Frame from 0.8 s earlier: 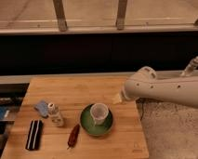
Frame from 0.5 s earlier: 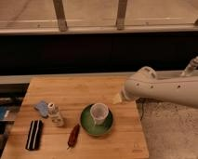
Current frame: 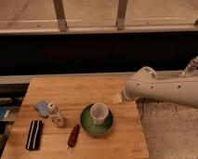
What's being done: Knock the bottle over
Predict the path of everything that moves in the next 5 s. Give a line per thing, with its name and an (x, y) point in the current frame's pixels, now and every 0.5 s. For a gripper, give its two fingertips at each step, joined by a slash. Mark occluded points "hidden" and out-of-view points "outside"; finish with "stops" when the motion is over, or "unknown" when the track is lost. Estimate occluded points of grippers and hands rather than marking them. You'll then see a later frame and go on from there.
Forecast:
robot's right gripper: (114, 102)/(134, 96) (114, 102)/(134, 96) (114, 102)/(134, 96) (114, 102)/(134, 96) (114, 103)/(133, 96) (97, 110)/(116, 98) (77, 114)/(94, 99) (75, 115)/(92, 99) (71, 119)/(87, 101) (57, 129)/(71, 107) (56, 127)/(69, 106)

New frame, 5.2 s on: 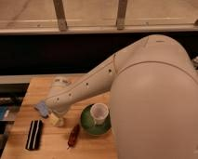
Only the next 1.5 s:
small clear bottle with white cap: (56, 114) (56, 107) (56, 101) (56, 97)
robot's right gripper: (54, 125)/(68, 105) (50, 121)/(65, 103) (54, 108)/(69, 92) (63, 95)/(80, 83)

